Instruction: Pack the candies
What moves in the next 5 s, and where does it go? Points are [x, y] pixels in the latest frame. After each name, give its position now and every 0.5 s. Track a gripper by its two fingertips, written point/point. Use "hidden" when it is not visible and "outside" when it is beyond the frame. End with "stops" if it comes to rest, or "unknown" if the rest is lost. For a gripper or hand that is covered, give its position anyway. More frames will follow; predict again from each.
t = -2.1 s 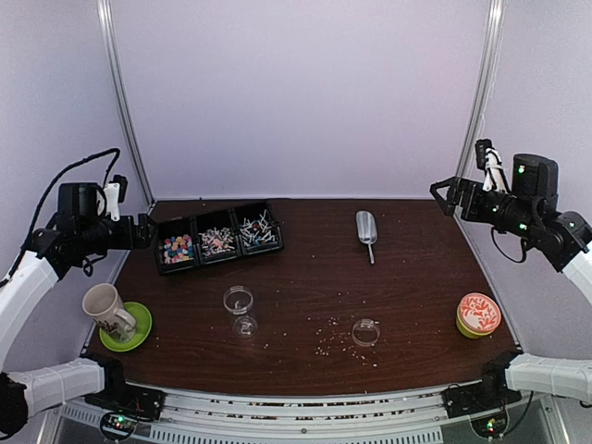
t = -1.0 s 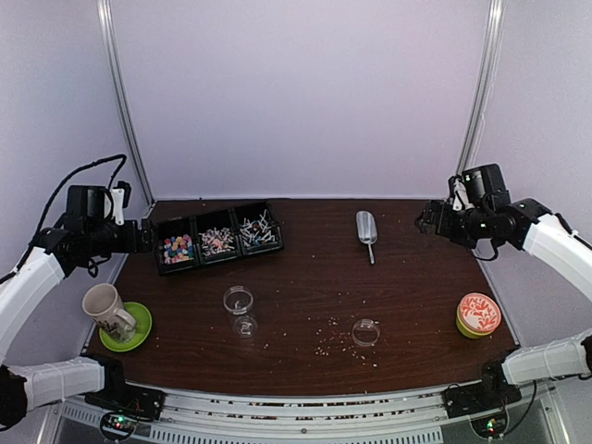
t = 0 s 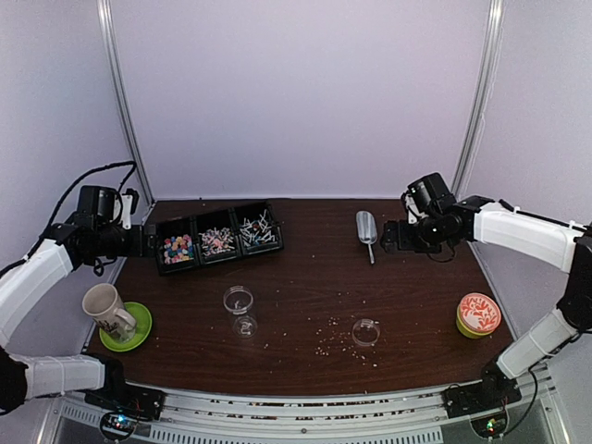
black three-compartment candy tray: [219, 238] [219, 238] [219, 238] [219, 238] [219, 238] [220, 240] [224, 245] [228, 251] stops
robot's left gripper: [128, 241]/[161, 241] [127, 241]/[161, 239] [134, 217]/[166, 211] [149, 215]/[178, 211] [160, 212]/[186, 207] [172, 219]/[194, 214] [178, 230]/[199, 224] [179, 222]/[206, 216] [201, 234]/[229, 240] [220, 259]/[240, 273] [225, 278]/[237, 289]
robot's right gripper: [381, 243]/[415, 244] [364, 247]/[397, 244] [364, 243]/[398, 240] [364, 253]/[398, 248] [361, 258]/[395, 251] [360, 260]/[394, 252] [357, 262]/[391, 254] [353, 263]/[386, 252] [352, 270]/[385, 255] [359, 276]/[392, 260] [361, 276]/[394, 260]

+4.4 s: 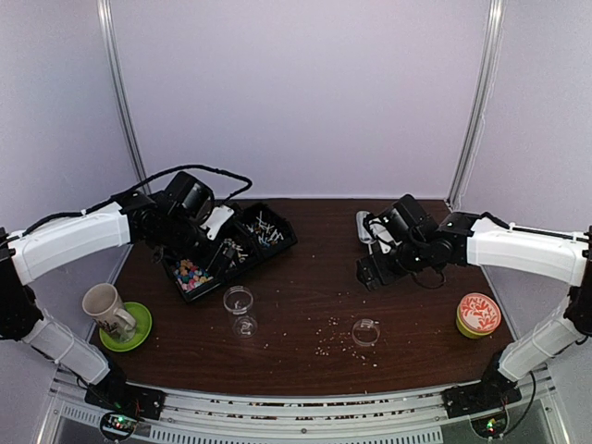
clear plastic jar: [240, 312] [240, 312] [240, 312] [261, 295] [286, 275] [304, 265] [315, 270] [324, 273] stops
robot's left gripper: [218, 256]/[239, 270] [224, 277]/[237, 288] [231, 287]/[236, 292] [236, 290]/[237, 291] [270, 257]/[270, 257] [297, 240]/[298, 240] [311, 252]/[312, 252] [316, 255]/[316, 256] [316, 257]/[320, 260] [316, 249]/[329, 258] [301, 219]/[329, 238]
robot's right gripper: [359, 276]/[391, 261] [361, 276]/[394, 260] [361, 276]/[394, 260] [362, 276]/[395, 260] [376, 265]/[411, 252] [387, 263]/[423, 252] [389, 266]/[424, 255] [390, 267]/[426, 257] [390, 267]/[426, 257] [390, 267]/[426, 256] [385, 263]/[420, 254]

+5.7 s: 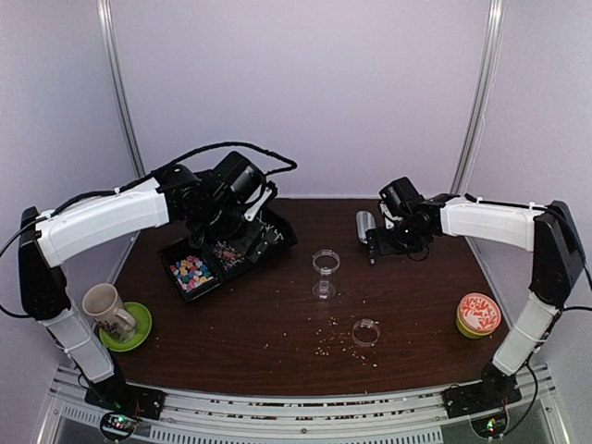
metal scoop: [367, 232] [367, 232] [367, 232] [369, 234] [366, 226] [354, 204] [319, 216] [285, 237] [270, 253] [265, 263] [262, 263]
robot's left gripper: [235, 225]/[268, 248] [191, 226]/[226, 244] [178, 230]/[212, 247] [179, 232]/[212, 246] [180, 232]/[213, 246] [189, 232]/[220, 246] [206, 234]/[230, 250] [221, 239]/[238, 256] [229, 244]/[240, 258] [236, 250]/[242, 261] [240, 256]/[241, 259]
robot's right gripper: [369, 250]/[399, 246] [364, 247]/[384, 245] [367, 252]/[381, 251] [371, 257]/[375, 256] [378, 254]/[381, 254] [370, 235]/[372, 234] [347, 243]/[350, 240] [329, 257]/[330, 254] [312, 265]/[313, 261] [307, 272]/[308, 269] [305, 272]/[306, 269]

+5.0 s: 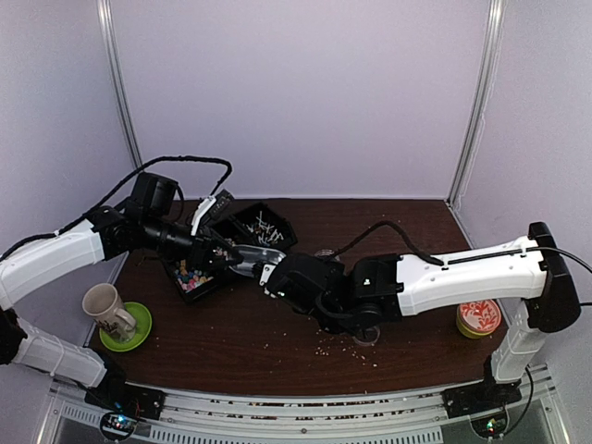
metal scoop: [262, 263] [262, 264] [263, 265] [265, 267] [265, 268] [265, 271] [265, 271] [265, 271] [265, 271] [269, 268] [282, 254]
robot's left gripper: [240, 257]/[241, 259] [240, 258]/[240, 259] [241, 257]/[241, 257] [241, 257]/[242, 258] [242, 260]/[242, 260] [242, 261]/[242, 262] [242, 261]/[242, 262] [242, 262]/[242, 262] [242, 262]/[242, 262] [242, 258]/[242, 265] [199, 222]/[220, 236]
robot's right gripper: [305, 272]/[306, 269] [303, 276]/[307, 264] [310, 281]/[319, 259] [311, 285]/[321, 259] [295, 295]/[302, 273] [291, 285]/[295, 274] [290, 283]/[293, 276] [290, 284]/[292, 277] [289, 285]/[290, 280] [289, 287]/[290, 284] [310, 266]/[311, 263]

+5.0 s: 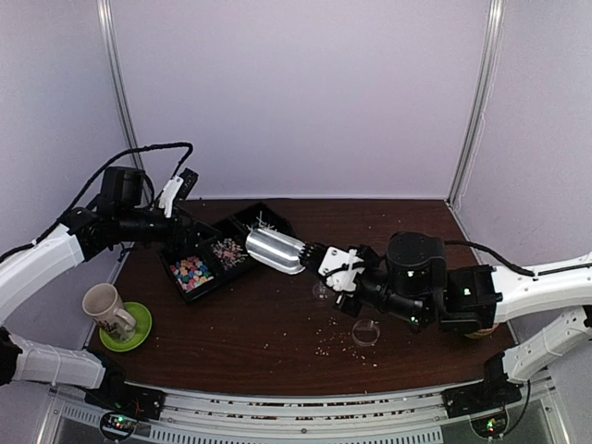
black three-compartment candy tray: [228, 251] [228, 251] [228, 251] [229, 251] [234, 256] [243, 260] [246, 261] [247, 262] [254, 263] [261, 259] [265, 248]
metal scoop: [282, 253] [305, 239] [318, 237] [323, 236] [324, 238] [323, 232] [316, 234] [314, 237] [314, 236] [314, 234] [317, 231]
robot's left gripper: [199, 222]/[220, 236] [161, 224]/[194, 231] [156, 233]/[186, 242] [167, 247]/[187, 251] [183, 255]/[198, 259] [199, 269]/[211, 272] [203, 278]/[209, 279] [207, 280]/[209, 280] [215, 282]/[217, 283] [223, 288]/[225, 288] [231, 281]/[233, 280]
robot's right gripper: [310, 266]/[311, 263] [335, 250]/[337, 248] [339, 252]/[341, 250] [345, 251]/[346, 250] [347, 253]/[348, 251] [345, 247]/[347, 245] [338, 248]/[340, 246] [337, 249]/[339, 247] [336, 246]/[338, 244] [338, 247]/[339, 245] [344, 241]/[345, 239]

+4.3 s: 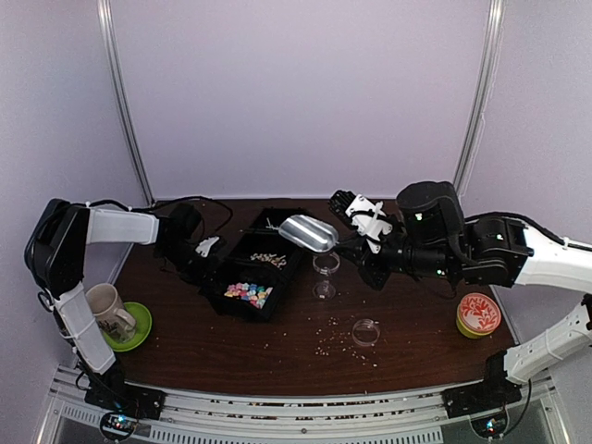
black three-compartment candy tray: [260, 264] [263, 252] [267, 241] [263, 244] [249, 261] [241, 257] [242, 259] [244, 257] [244, 258] [242, 260] [239, 263]
metal scoop: [314, 235] [316, 232] [318, 229] [314, 233] [290, 259] [274, 286] [260, 296] [255, 295] [251, 291] [244, 293] [237, 295]
robot's left gripper: [222, 287]/[224, 287] [227, 287]/[229, 286] [236, 276]/[238, 275] [229, 278]/[231, 277] [211, 285]/[213, 285] [205, 277]/[207, 278] [204, 279]/[207, 280] [203, 272]/[206, 273] stops
robot's right gripper: [337, 247]/[339, 245] [341, 245]/[342, 243] [344, 241]/[346, 239] [340, 241]/[342, 239] [310, 262]/[311, 260] [294, 284]/[295, 282] [289, 294]/[290, 292] [283, 292]/[284, 290] [279, 290]/[279, 288] [271, 294]/[272, 292] [261, 296]/[261, 294]

